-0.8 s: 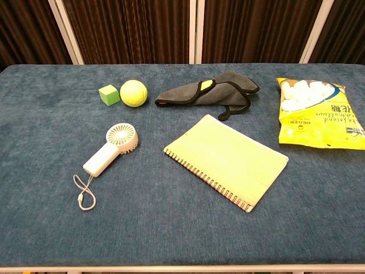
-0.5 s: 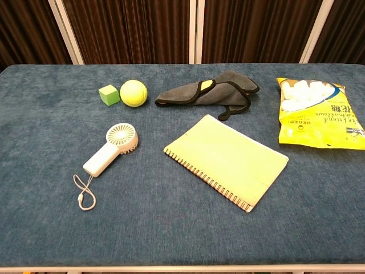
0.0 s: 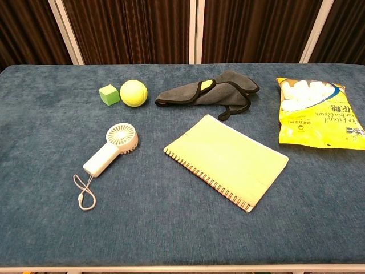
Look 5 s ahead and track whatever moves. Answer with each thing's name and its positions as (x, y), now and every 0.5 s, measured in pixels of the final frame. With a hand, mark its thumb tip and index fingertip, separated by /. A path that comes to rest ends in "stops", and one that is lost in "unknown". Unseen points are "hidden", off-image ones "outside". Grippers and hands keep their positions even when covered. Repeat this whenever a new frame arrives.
five-fingered robot hand: outside (0, 137)/(8, 103) (42, 157)/(62, 126) (77, 171)/(104, 144) (79, 170)/(105, 143) (81, 169)/(106, 144) (84, 169)/(108, 145) (84, 168)/(109, 144) (84, 172)/(110, 148) (89, 176)/(112, 153) (74, 147)/(100, 121)

